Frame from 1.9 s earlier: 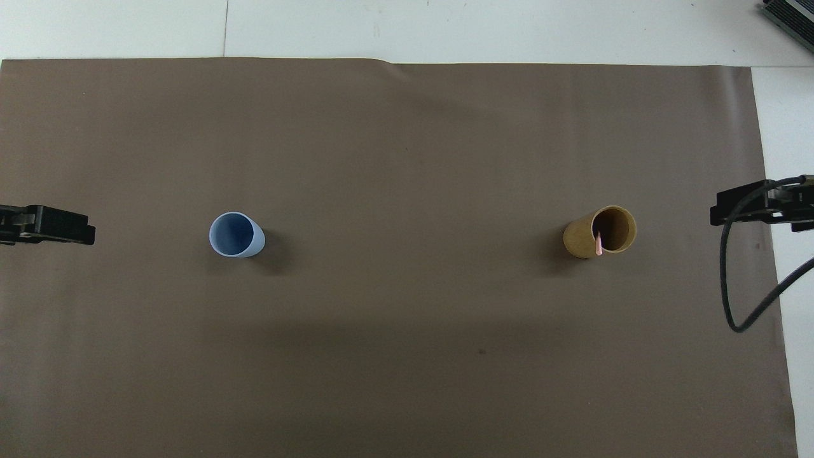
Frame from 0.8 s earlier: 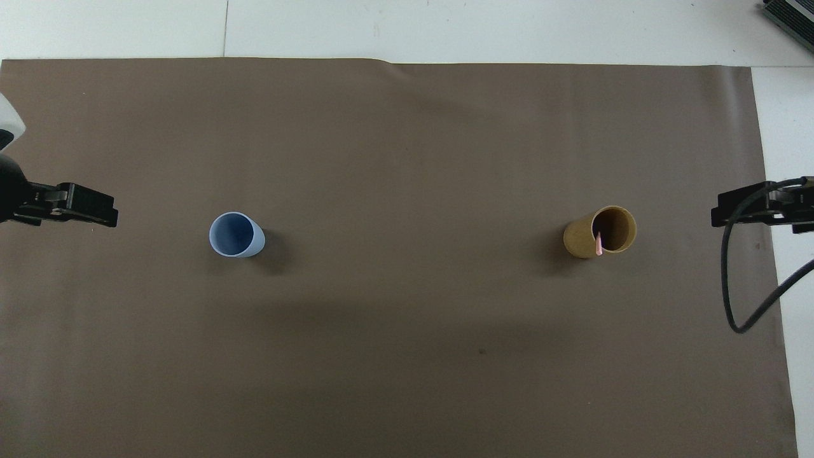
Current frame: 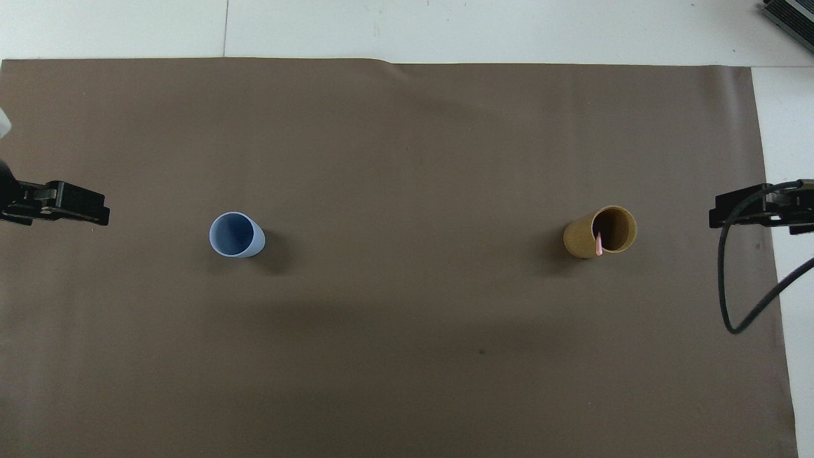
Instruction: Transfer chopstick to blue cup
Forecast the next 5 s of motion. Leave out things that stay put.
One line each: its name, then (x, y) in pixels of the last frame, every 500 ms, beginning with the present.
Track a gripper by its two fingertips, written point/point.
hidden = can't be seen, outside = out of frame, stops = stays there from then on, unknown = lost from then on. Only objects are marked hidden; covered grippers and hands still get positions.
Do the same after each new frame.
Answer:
blue cup: (237, 235) (237, 235) (237, 235) (237, 235) (237, 235) (237, 235) (237, 235) (235, 231) (287, 206) (376, 225) (409, 243)
robot's left gripper: (92, 215)/(18, 216) (96, 218)/(23, 219) (152, 220)/(90, 222) (209, 243)/(156, 246) (235, 248)/(186, 250) (239, 243)/(191, 246) (224, 242)/(211, 242) (212, 216)/(209, 216) (303, 210)/(300, 210) (369, 231)/(367, 231) (392, 247)/(390, 247)
robot's right gripper: (790, 229)/(714, 224) (789, 227)/(713, 222) (784, 222)/(709, 217) (748, 223)/(680, 218) (702, 224)/(639, 223) (651, 231)/(593, 235) (630, 237)/(574, 248) (629, 237)/(574, 252) (628, 239)/(575, 255) (626, 241)/(579, 255) (611, 246)/(594, 251)

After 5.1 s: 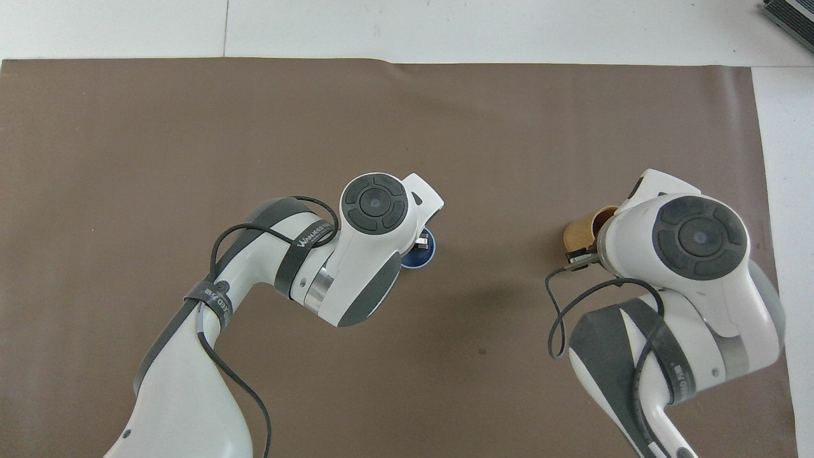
pink chopstick: hidden hidden hidden (607, 243) (613, 240) (627, 240) (633, 248) (580, 260) (476, 266) (415, 263) (409, 257)
robot's left gripper: (392, 247)/(390, 247) (395, 227)/(360, 229) (314, 193)/(255, 200) (198, 195)/(135, 201) (88, 218)/(21, 218) (49, 247)/outside (40, 250)/outside (43, 250)/outside (34, 249)/outside stops
robot's right gripper: (610, 246)/(596, 250) (613, 246)/(604, 249) (623, 251)/(608, 253) (627, 261)/(613, 260) (632, 259)/(627, 259) (644, 255)/(639, 254) (654, 260)/(648, 259) (586, 267)/(580, 264) (485, 280)/(480, 276) (420, 274)/(415, 271) (411, 263)/(407, 260)

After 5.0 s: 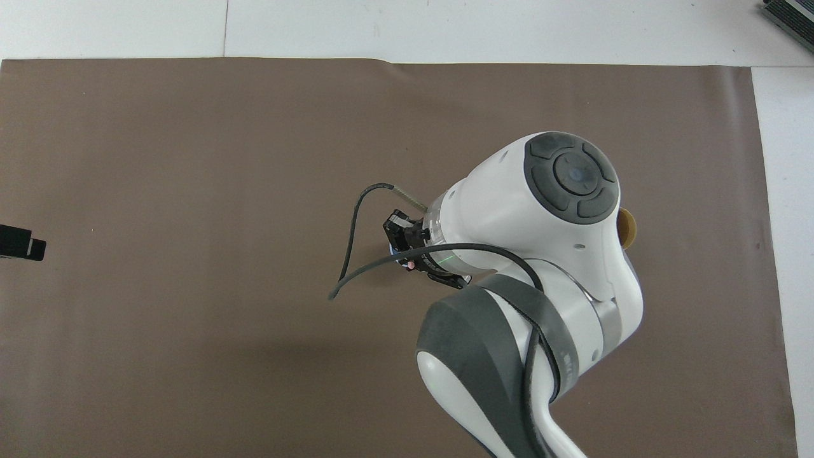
robot's right gripper: (411, 263)/(407, 260) (411, 264)/(407, 261) (419, 267)/(406, 257) (438, 257)/(405, 233) (519, 219)/(466, 197) (680, 204)/(613, 196) (738, 203)/(665, 194) (754, 198)/(680, 192) stops

